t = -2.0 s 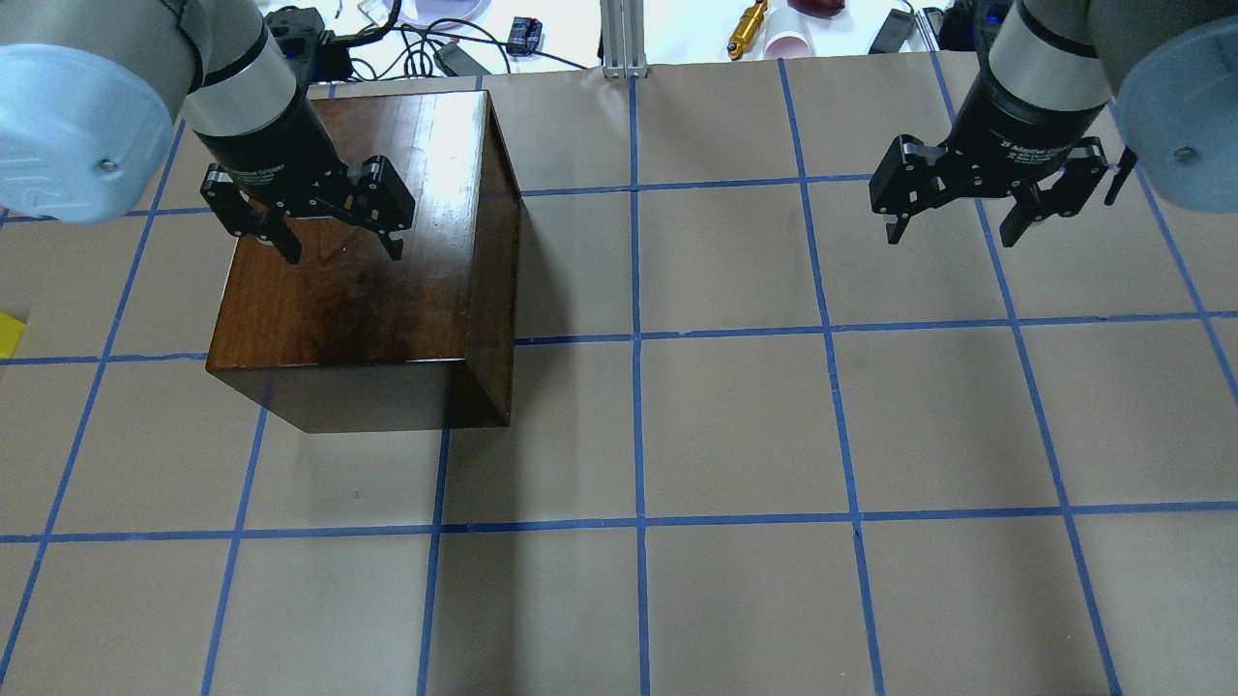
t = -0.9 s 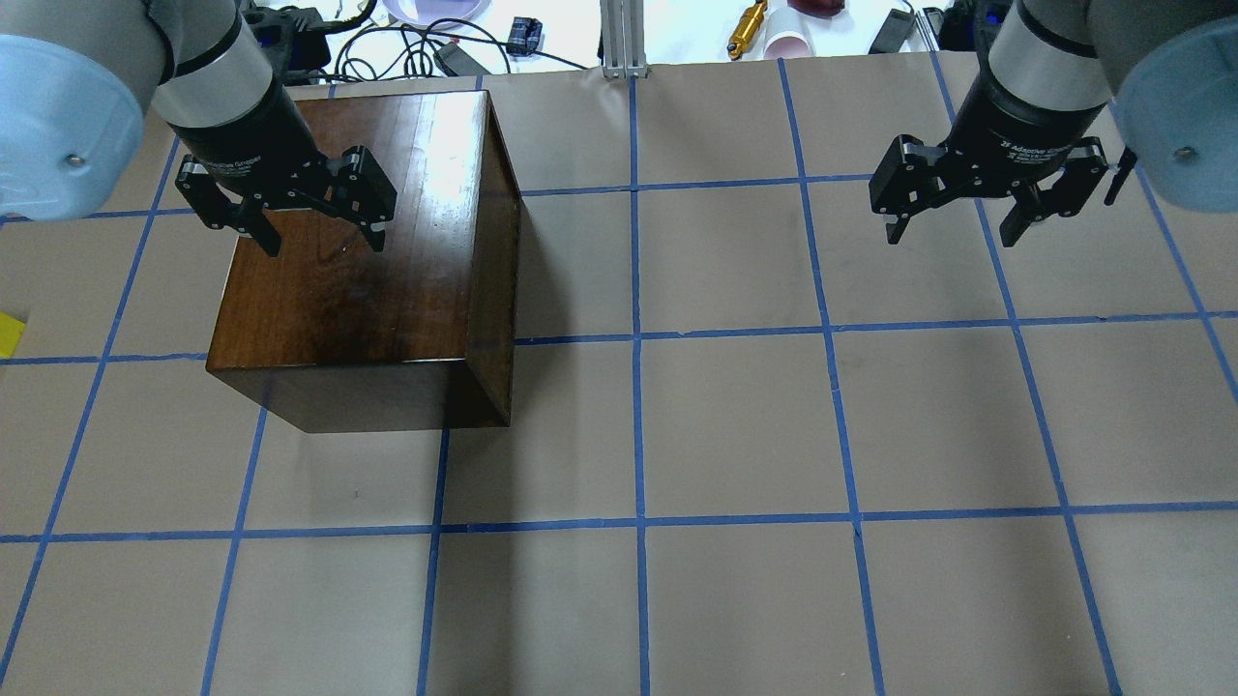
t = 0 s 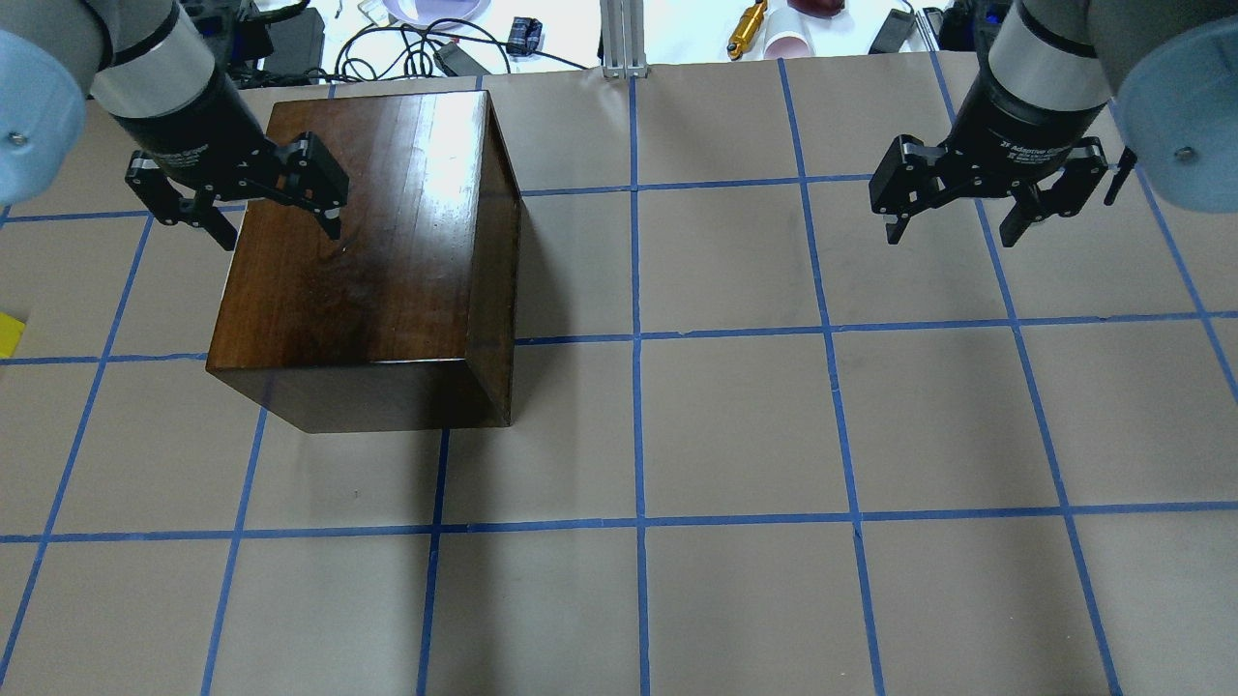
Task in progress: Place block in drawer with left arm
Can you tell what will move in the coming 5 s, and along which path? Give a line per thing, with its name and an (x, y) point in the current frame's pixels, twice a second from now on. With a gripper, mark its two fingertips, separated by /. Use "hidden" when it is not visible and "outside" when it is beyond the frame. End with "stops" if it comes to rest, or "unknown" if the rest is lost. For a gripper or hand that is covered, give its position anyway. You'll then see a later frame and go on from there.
robot's left gripper: (166, 213)/(255, 205) (95, 202)/(175, 192) (84, 215)/(147, 206) (139, 236)/(190, 225) (176, 253)/(221, 238) (192, 260)/(235, 243) (207, 267)/(247, 247) (211, 271)/(251, 251) (208, 271)/(249, 250) (196, 268)/(239, 251) (183, 263)/(228, 249)

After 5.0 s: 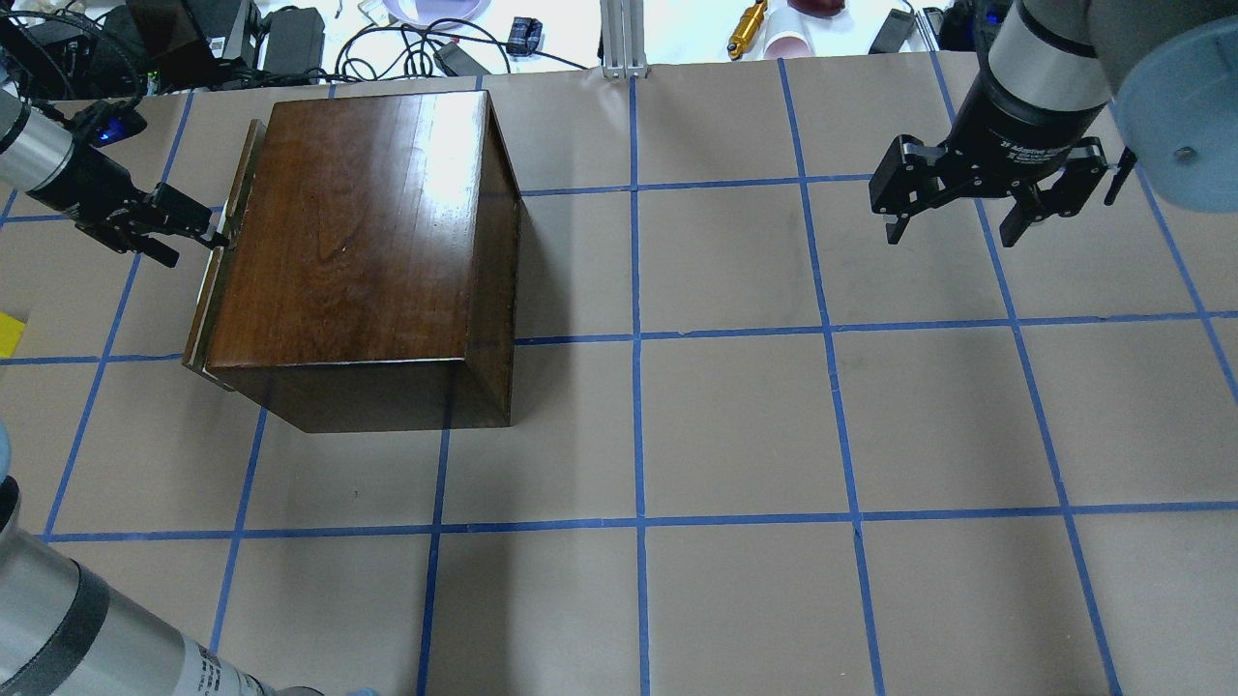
wooden drawer: (319, 257) (313, 257) (307, 257) (296, 259) (288, 259) (277, 259) (263, 259) (252, 261) (242, 261) stops
robot's left gripper: (182, 263)/(228, 248) (175, 260)/(221, 247) (167, 255)/(214, 244) (157, 253)/(204, 244) (147, 251)/(195, 243) (139, 247)/(187, 240) (124, 250)/(172, 244) (113, 247)/(162, 242) (104, 250)/(153, 245) (97, 249)/(146, 244) (92, 244)/(142, 240)

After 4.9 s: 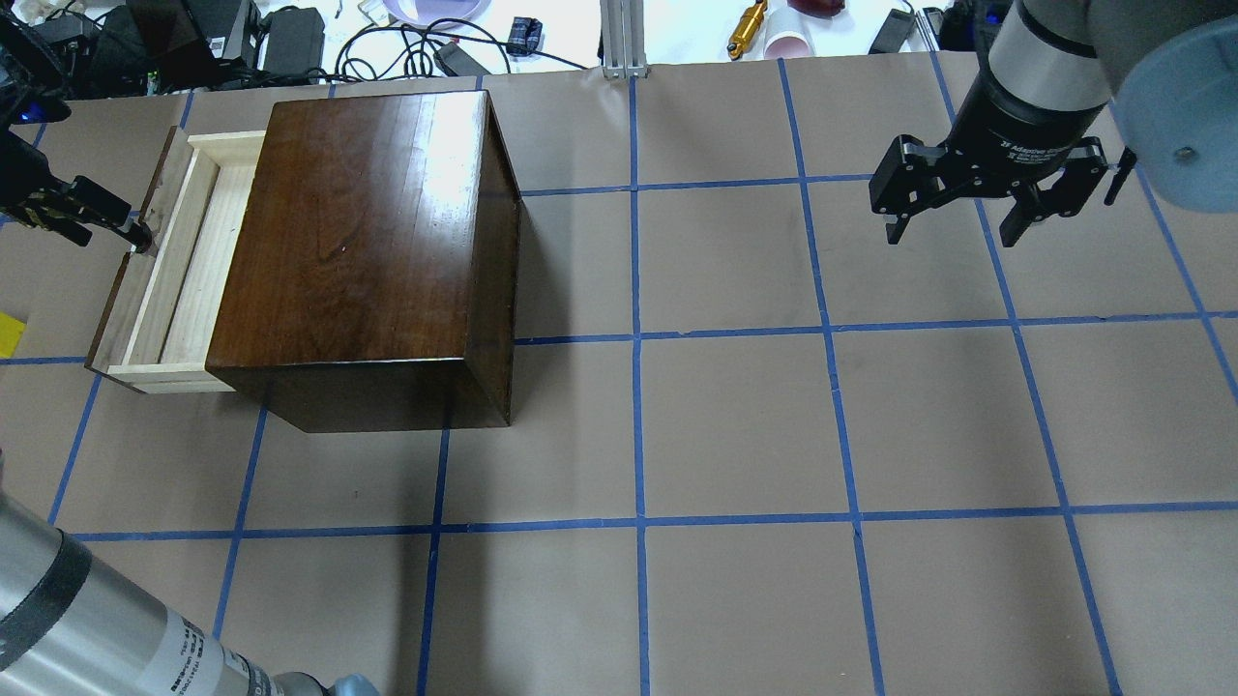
yellow block: (2, 334) (2, 334) (2, 334) (2, 334) (2, 334) (2, 334) (2, 334) (0, 331) hidden (6, 205) (82, 186)
robot's left gripper: (94, 245)/(143, 242) (60, 239)/(114, 232) outside/(35, 227) outside outside/(10, 302) outside/(18, 324) outside/(19, 335) outside/(8, 334) outside outside (68, 155)/(109, 152)

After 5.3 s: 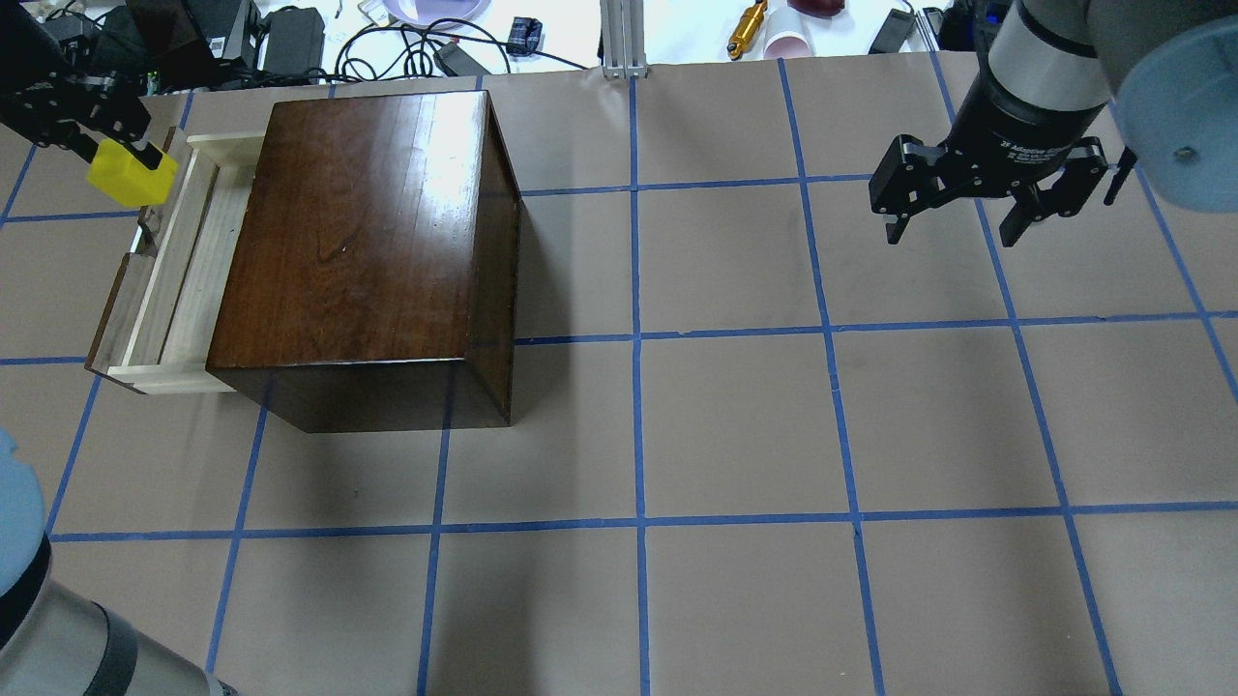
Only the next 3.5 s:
yellow block: (131, 174) (193, 224) (203, 239) (215, 246) stops
robot's left gripper: (133, 181)/(172, 175) (178, 221)/(215, 215) (190, 237)/(228, 231) (153, 212)/(219, 203) (144, 159)/(224, 155) (224, 140)/(311, 137) (291, 179)/(380, 174) (291, 214)/(381, 210)

